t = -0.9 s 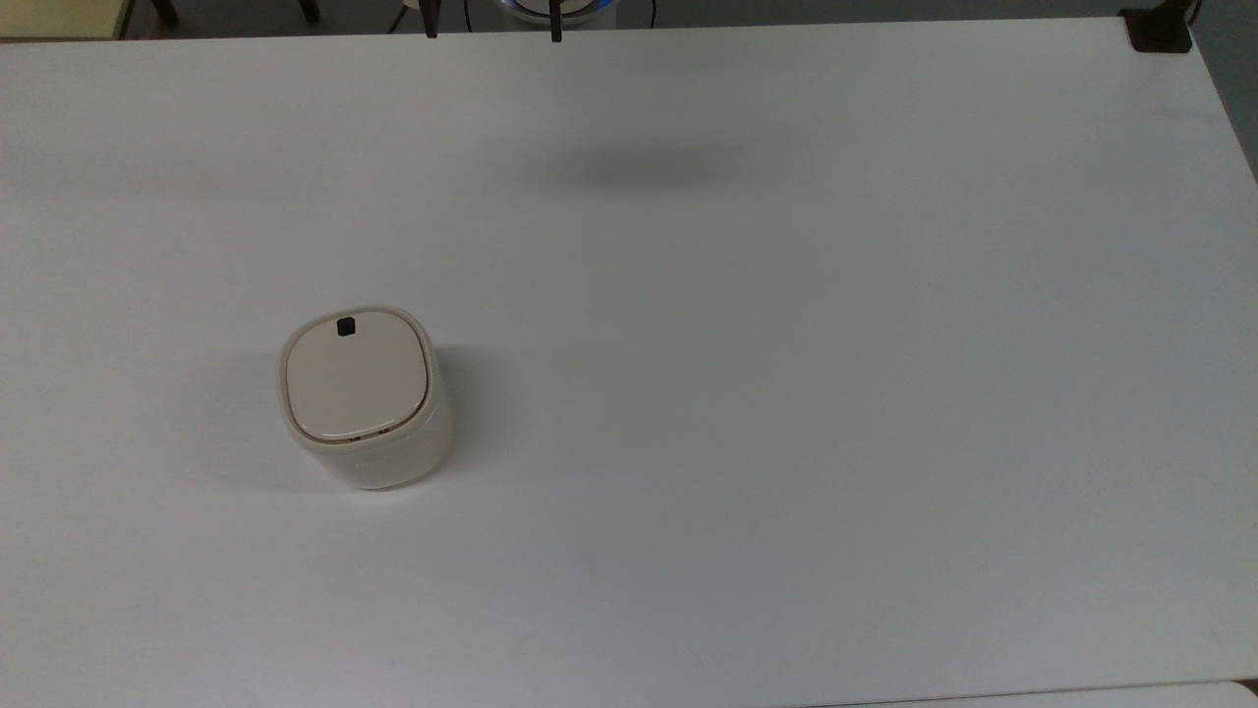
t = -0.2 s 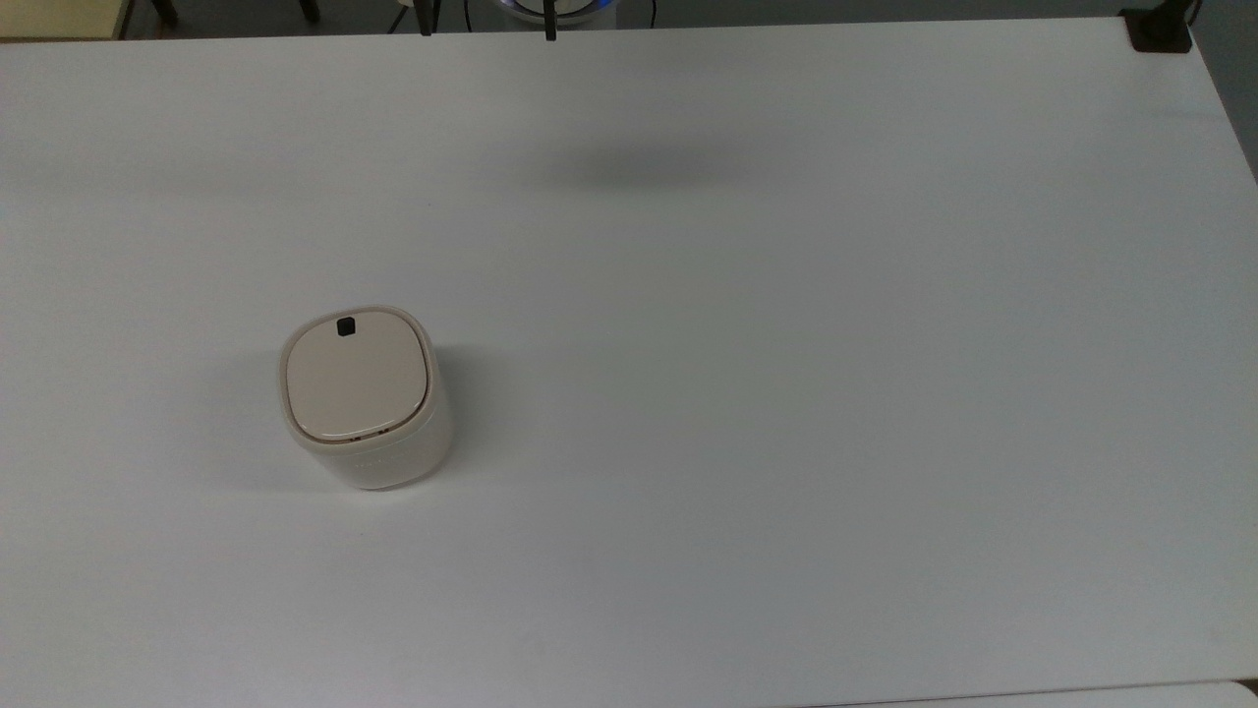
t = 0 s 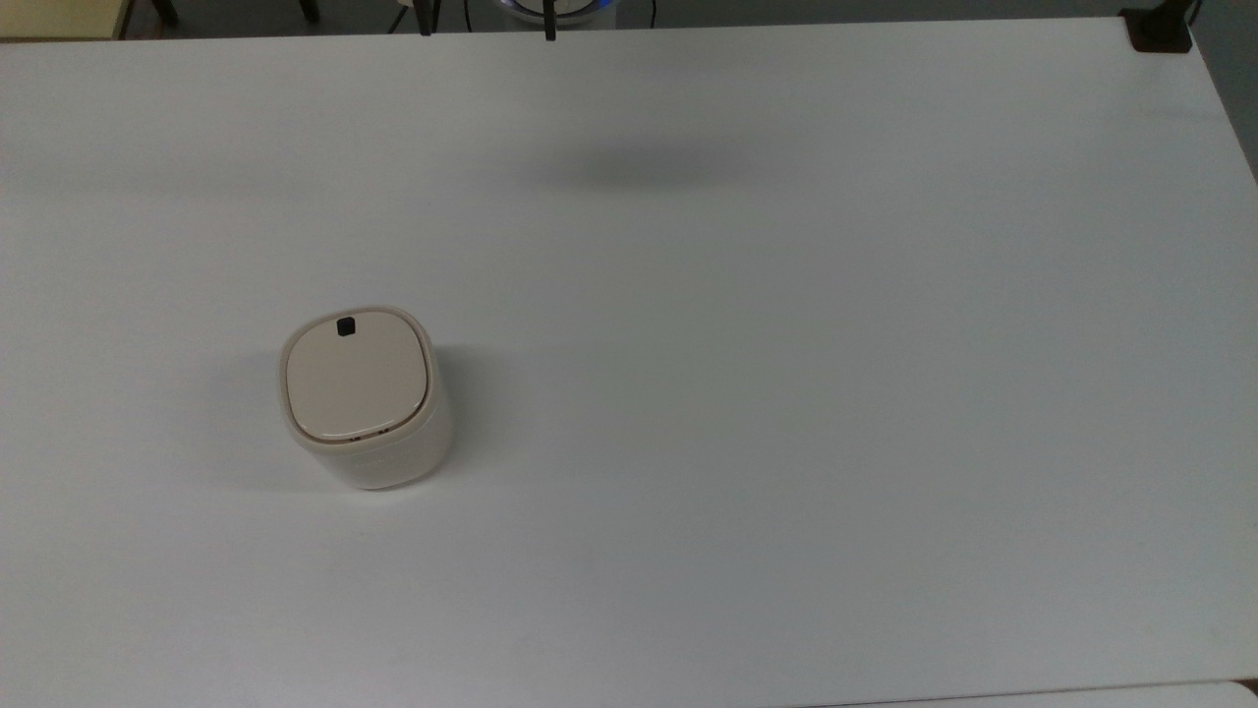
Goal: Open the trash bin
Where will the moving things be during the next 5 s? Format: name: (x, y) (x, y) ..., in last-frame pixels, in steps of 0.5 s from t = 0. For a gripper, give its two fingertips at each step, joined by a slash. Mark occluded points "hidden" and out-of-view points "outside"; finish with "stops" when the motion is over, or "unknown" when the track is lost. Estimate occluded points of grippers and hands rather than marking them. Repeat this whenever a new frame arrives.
gripper: (433, 37)/(545, 42) (433, 37)/(545, 42) (426, 44)/(534, 40) (421, 76)/(447, 76) (353, 169)/(354, 169) (346, 293)/(347, 293) (328, 333)/(329, 333) (331, 338)/(332, 338) (325, 347)/(326, 347) (311, 267)/(312, 268) (345, 115)/(383, 121)

